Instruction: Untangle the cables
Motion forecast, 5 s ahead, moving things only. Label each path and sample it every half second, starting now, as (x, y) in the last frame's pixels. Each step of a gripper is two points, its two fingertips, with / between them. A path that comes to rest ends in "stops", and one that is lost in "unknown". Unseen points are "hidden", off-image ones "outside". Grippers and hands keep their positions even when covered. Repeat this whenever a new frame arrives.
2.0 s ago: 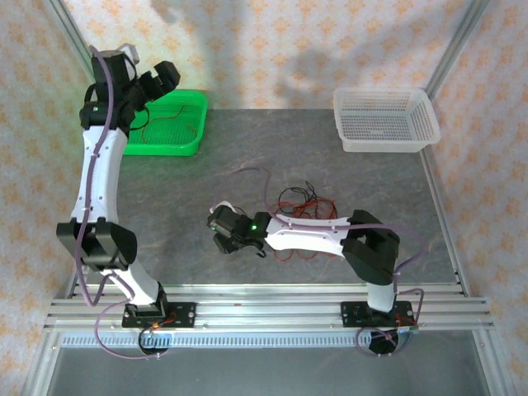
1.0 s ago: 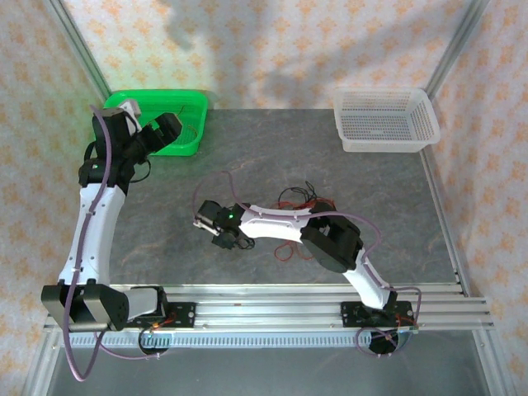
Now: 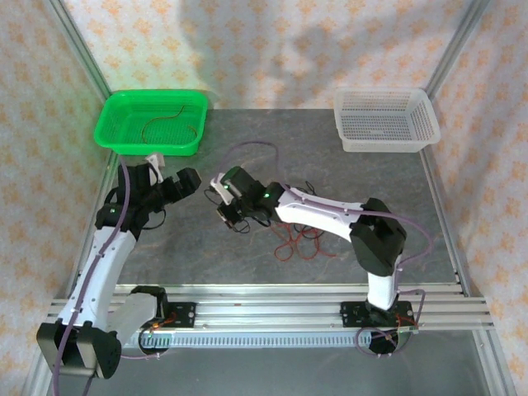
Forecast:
black cable: (229, 213) (233, 215) (232, 215) (228, 211) (230, 210) (233, 207) (238, 211) (244, 216) (297, 144) (360, 112) (361, 120)
robot's left gripper: (172, 189)/(196, 177) (199, 203)/(216, 190) (221, 199)/(228, 193) (226, 191)/(226, 191) (224, 179)/(225, 178) (220, 176)/(221, 175) (208, 167)/(218, 162) (212, 171)/(222, 166) (207, 176)/(227, 169) (212, 177)/(227, 169) (200, 169)/(216, 162)
robot's right gripper: (222, 211)/(222, 211) (227, 214)/(227, 214) (222, 215)/(222, 215) (226, 219)/(231, 217) (239, 240)/(239, 240) (251, 230)/(252, 230) (263, 229)/(263, 229) (263, 188)/(263, 188) (326, 117)/(326, 117) (387, 62)/(387, 63) (397, 83)/(397, 84)

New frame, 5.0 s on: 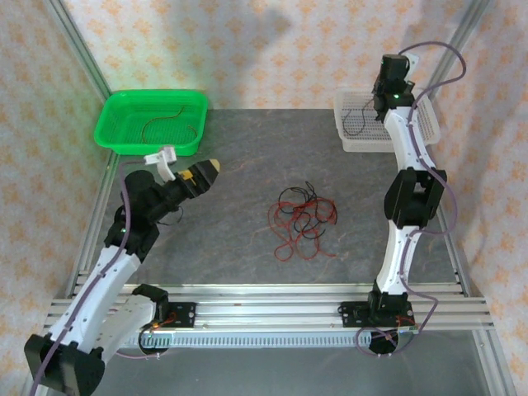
black cable: (361, 120) (363, 130) stops
red cable: (293, 232) (293, 232) (293, 232) (293, 232) (293, 232) (293, 232) (293, 232) (293, 231) (295, 229) (296, 226) (293, 217)
robot's left gripper: (200, 169)/(217, 162) (187, 168)/(207, 162) (185, 168)/(205, 163) (196, 178)/(213, 174) (215, 205)/(231, 202) (255, 259)/(274, 255) (275, 264)/(293, 258) (279, 262)/(291, 258) (281, 261)/(287, 259) (299, 247)/(299, 247) (300, 217)/(300, 217)
robot's right gripper: (397, 83)/(397, 83) (385, 117)/(386, 118) (378, 118)/(392, 125) (378, 106)/(395, 116) (371, 125)/(390, 135) (370, 148)/(390, 158) (366, 162)/(385, 171) (365, 171)/(383, 180) (364, 173)/(383, 182) (364, 174)/(382, 183) (359, 178)/(376, 188)

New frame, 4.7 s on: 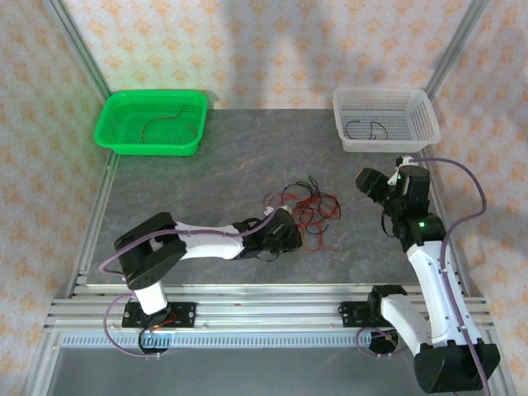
red cable: (297, 225) (291, 211) (285, 197) (280, 187) (278, 183) (270, 152) (242, 113) (200, 93) (172, 91) hidden (160, 121)
red cable: (311, 216) (309, 217) (308, 218) (307, 218) (305, 218) (302, 217) stops
red cable: (311, 219) (308, 221) (304, 222) (302, 223) (301, 223) (297, 221) stops
black cable: (315, 205) (311, 206) (308, 207) (305, 208) (304, 207) (298, 206) stops
robot's left gripper: (300, 239)/(300, 239) (292, 205)/(292, 205) (286, 193)/(286, 193) (284, 190)/(284, 190) (282, 186)/(282, 186) (276, 161)/(276, 161) (248, 122)/(248, 122) (209, 88)/(209, 88) (174, 84)/(174, 84) (171, 98)/(171, 98) (162, 113)/(162, 113)
robot's right gripper: (364, 174)/(382, 183) (351, 185)/(367, 194) (309, 193)/(321, 201) (298, 182)/(300, 198) (287, 181)/(287, 187) (292, 188)/(292, 188) (291, 203)/(291, 203) (283, 201)/(295, 213) (286, 199)/(308, 213) (290, 202)/(312, 215) (292, 203)/(314, 216)

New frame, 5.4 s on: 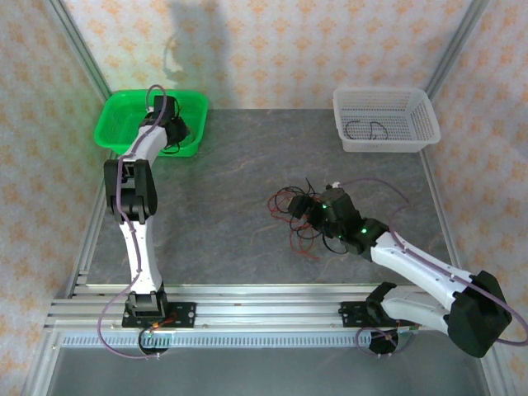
black cable: (303, 208) (303, 208) (303, 208) (303, 208) (303, 208) (293, 207) (283, 202) (279, 197) (281, 194) (283, 189) (286, 182)
red cable: (299, 219) (299, 219) (299, 219) (299, 219) (299, 219) (294, 219) (286, 218) (283, 217) (284, 216) (287, 214) (289, 213)
red cable: (296, 221) (296, 221) (296, 221) (296, 221) (296, 221) (289, 223) (279, 225) (275, 226) (277, 226) (279, 224) (280, 222)
black cable: (295, 207) (295, 207) (295, 207) (295, 207) (295, 207) (286, 209) (275, 210) (269, 210) (270, 209) stops
robot's left gripper: (176, 135)/(176, 135) (174, 128)/(186, 120) (172, 113)/(185, 104) (179, 116)/(193, 107) (177, 130)/(191, 121) (186, 142)/(200, 133) (208, 164)/(222, 158) (225, 188)/(236, 183) (253, 203)/(266, 206) (275, 195)/(282, 198) (276, 188)/(276, 188)
robot's right gripper: (293, 205)/(316, 217) (292, 208)/(315, 220) (292, 207)/(315, 220) (288, 199)/(307, 207) (292, 198)/(304, 202) (293, 197)/(293, 197) (279, 183)/(279, 183) (280, 183)/(280, 183) (281, 182)/(281, 182) (290, 175)/(290, 175) (291, 179)/(291, 179)

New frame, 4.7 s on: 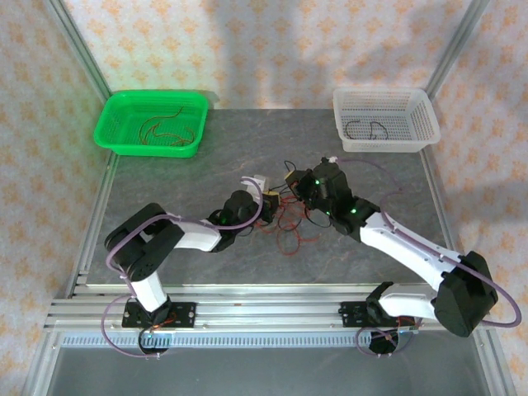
black cable: (285, 186) (288, 180) (291, 170) (301, 156) (320, 134) (341, 110) (362, 86) (369, 108) (370, 116) stops
robot's left gripper: (277, 194)/(278, 194) (270, 189)/(275, 190) (254, 195)/(263, 195) (253, 196)/(261, 196) (255, 195)/(267, 197) (249, 180)/(263, 183) (225, 176)/(248, 178) (225, 183)/(248, 185) (222, 185)/(246, 187) (219, 189)/(243, 190) (221, 197)/(243, 195)
robot's right gripper: (288, 177)/(288, 177) (296, 177)/(296, 177) (302, 150)/(302, 150) (315, 128)/(315, 128) (310, 95)/(310, 95) (333, 59)/(333, 59) (373, 44)/(373, 44) (372, 82)/(372, 82) (378, 112)/(381, 115) (384, 112)/(396, 126) (395, 101)/(409, 117)

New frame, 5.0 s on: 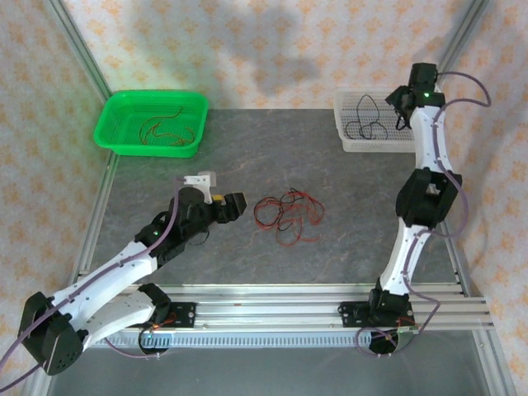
red cable: (295, 213) (295, 213) (295, 213) (295, 213) (295, 213) (294, 207) (292, 203) (287, 195) (281, 185) (271, 170) (254, 148)
robot's left gripper: (221, 197)/(243, 195) (235, 213)/(251, 211) (249, 215)/(261, 214) (250, 216)/(259, 216) (257, 215)/(258, 215) (261, 199)/(261, 199) (260, 188)/(260, 188) (260, 180)/(260, 180) (258, 171)/(258, 171) (250, 157)/(250, 157) (238, 146)/(238, 146)
robot's right gripper: (395, 102)/(408, 117) (384, 109)/(399, 123) (377, 144)/(389, 156) (374, 161)/(384, 171) (373, 163)/(383, 173) (339, 181)/(348, 189) (277, 204)/(288, 208) (282, 200)/(293, 205) (296, 196)/(304, 201) (305, 200)/(311, 204) (307, 201)/(313, 205)

